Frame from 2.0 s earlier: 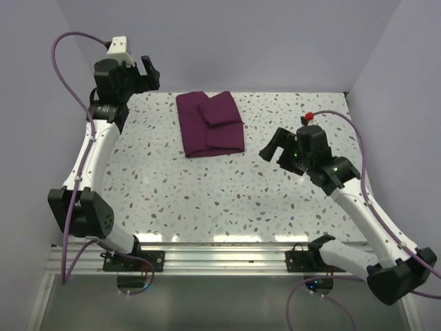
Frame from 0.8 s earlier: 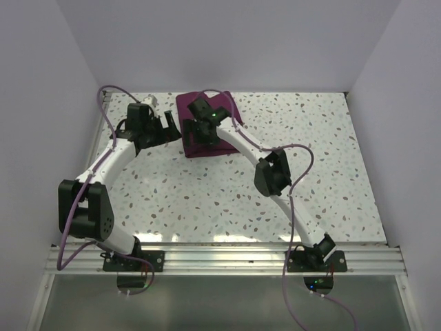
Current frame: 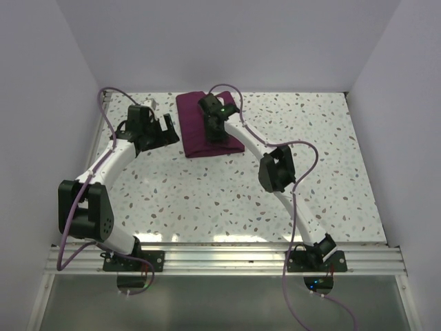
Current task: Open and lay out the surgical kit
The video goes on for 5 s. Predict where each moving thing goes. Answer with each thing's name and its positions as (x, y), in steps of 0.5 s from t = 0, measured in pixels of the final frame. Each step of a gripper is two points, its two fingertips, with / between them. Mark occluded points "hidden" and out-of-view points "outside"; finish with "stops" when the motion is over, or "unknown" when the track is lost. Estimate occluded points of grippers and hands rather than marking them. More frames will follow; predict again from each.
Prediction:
purple cloth wrap: (210, 124) (217, 124) (228, 125) (244, 128) (245, 128) (239, 136) (233, 142) stops
robot's left gripper: (158, 144)/(178, 139) (158, 146)/(178, 141) (163, 138)/(184, 133) (192, 137)/(212, 138) (211, 142)/(211, 142) (201, 152)/(201, 152) (195, 156)/(195, 156) stops
robot's right gripper: (211, 140)/(220, 139) (220, 138)/(220, 138) (287, 126)/(287, 126) (292, 145)/(308, 150) (297, 134)/(313, 141) (260, 112)/(275, 119) (227, 123)/(241, 126) (243, 131)/(243, 131) (249, 130)/(249, 130) (271, 117)/(290, 121) (231, 128)/(250, 128)

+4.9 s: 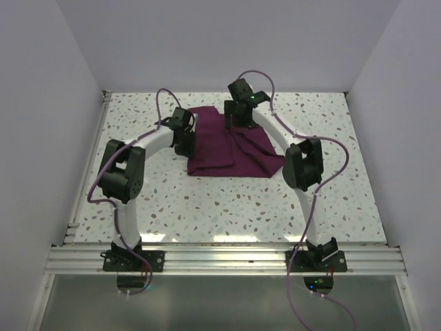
purple cloth wrap: (231, 143) (230, 144) (231, 144) (234, 143) (235, 143) (240, 142) (240, 142) (240, 142) (228, 139) (202, 142) (197, 143)
steel instrument tray: hidden hidden hidden hidden hidden hidden hidden hidden (218, 143) (197, 142) (194, 143)
robot's left gripper: (192, 157)/(192, 157) (192, 157)/(192, 157) (191, 157)/(191, 157) (191, 157)/(191, 157) (190, 154)/(190, 154) (194, 138)/(202, 139) (214, 131)/(231, 136) (222, 152)/(233, 157) (215, 143)/(215, 143) (158, 140)/(165, 138) (167, 136)/(167, 136)
robot's right gripper: (231, 128)/(249, 127) (239, 137)/(254, 137) (249, 137)/(249, 137) (274, 129)/(294, 131) (285, 120)/(307, 124) (277, 120)/(299, 127) (266, 131)/(287, 138) (271, 139)/(292, 146) (270, 139)/(292, 145) (260, 140)/(281, 143) (227, 141)/(246, 145)

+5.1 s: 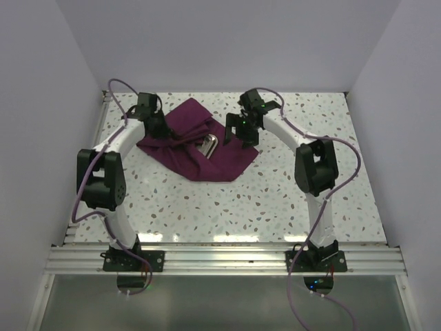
steel instrument tray: (194, 143) (194, 143) (202, 141) (213, 140) stops
steel tweezers: (209, 148) (209, 148) (218, 144) (231, 139) (232, 139) (232, 139) (232, 139) (232, 139) (232, 139) (232, 139) hidden
robot's left gripper: (170, 135)/(170, 135) (168, 123)/(168, 123) (154, 123)/(154, 123) (115, 153)/(127, 141) (123, 164)/(135, 152) (140, 138)/(150, 130) (153, 129)/(162, 121) (143, 115)/(152, 105) (114, 101)/(125, 84) (124, 133)/(138, 118) (122, 134)/(138, 119)
robot's right gripper: (225, 144)/(242, 147) (236, 155)/(237, 155) (250, 141)/(250, 141) (274, 130)/(288, 132) (247, 123)/(265, 125) (223, 131)/(240, 132) (232, 140)/(250, 141) (242, 138)/(260, 139) (234, 132)/(252, 134) (216, 144)/(234, 147) (211, 151)/(228, 151)

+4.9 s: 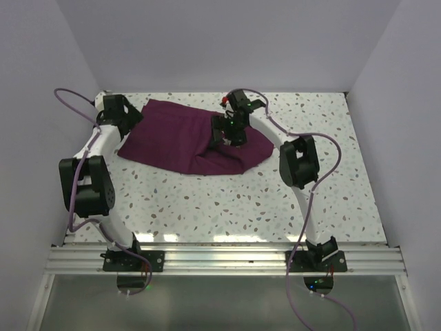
purple cloth wrap: (194, 139) (192, 141) (188, 138) (194, 156) (206, 183) (206, 183) (208, 183) (206, 177) (219, 166) (226, 159) (226, 159)
steel instrument tray: (214, 141) (214, 144) hidden (215, 158) (219, 172) (219, 172) (221, 173) (219, 163) (229, 150) (235, 142) (235, 142)
steel tweezers: hidden hidden hidden (232, 157) (238, 172) (238, 172) (240, 172) (236, 157) (245, 143) (251, 134) (251, 134)
robot's left gripper: (122, 133)/(138, 118) (125, 138)/(141, 123) (125, 137)/(141, 122) (118, 137)/(133, 120) (126, 157)/(143, 140) (136, 166)/(155, 152) (139, 168)/(158, 157) (135, 172)/(154, 161) (129, 154)/(147, 143) (141, 134)/(156, 125) (154, 130)/(166, 123)
robot's right gripper: (211, 147)/(229, 147) (224, 158)/(224, 158) (231, 146)/(231, 146) (223, 213)/(225, 211) (246, 219)/(269, 209) (269, 190)/(290, 201) (276, 180)/(282, 183) (269, 152)/(269, 152) (274, 133)/(274, 133) (275, 124)/(275, 124) (275, 123)/(275, 123)

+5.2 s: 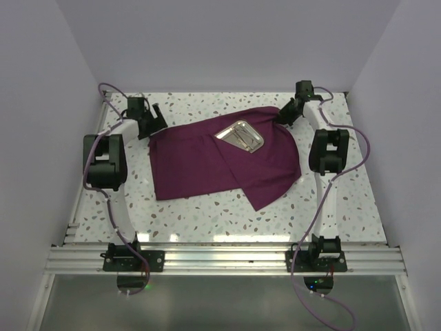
purple cloth wrap: (227, 159) (228, 158) (226, 153) (223, 144) (223, 144) (223, 144) (223, 144) (223, 144) (223, 145) (223, 150) (220, 173)
robot's left gripper: (150, 134)/(166, 126) (142, 140)/(157, 132) (170, 135)/(170, 135) (169, 117)/(169, 117) (138, 117)/(155, 106) (131, 145)/(149, 134) (132, 155)/(150, 144) (133, 156)/(150, 145) (134, 159)/(152, 148) (128, 146)/(147, 134) (134, 144)/(153, 130)
robot's right gripper: (276, 123)/(276, 123) (277, 124)/(277, 124) (279, 125)/(279, 125) (279, 120)/(279, 120) (279, 113)/(292, 127) (224, 151)/(247, 150) (229, 179)/(250, 175) (228, 189)/(239, 185) (235, 187)/(235, 187) (258, 200)/(258, 200) (278, 233)/(304, 229)

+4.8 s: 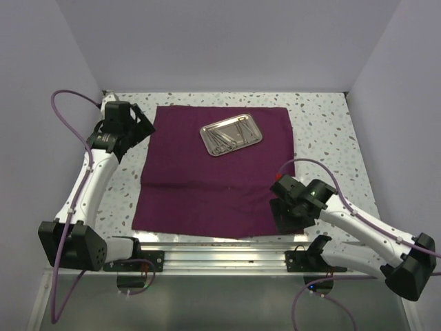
robot's left gripper: (132, 141)/(151, 128) (135, 155)/(155, 143) (134, 140)/(153, 131) (144, 136)/(161, 128) (157, 137)/(177, 131) (154, 143)/(174, 138) (155, 144)/(175, 140) stops
robot's right gripper: (279, 231)/(298, 227) (266, 207)/(293, 203) (258, 150)/(281, 153) (254, 122)/(276, 126) (240, 124)/(255, 127) (242, 130)/(255, 131) (244, 130)/(256, 132) (248, 132)/(254, 132) stops

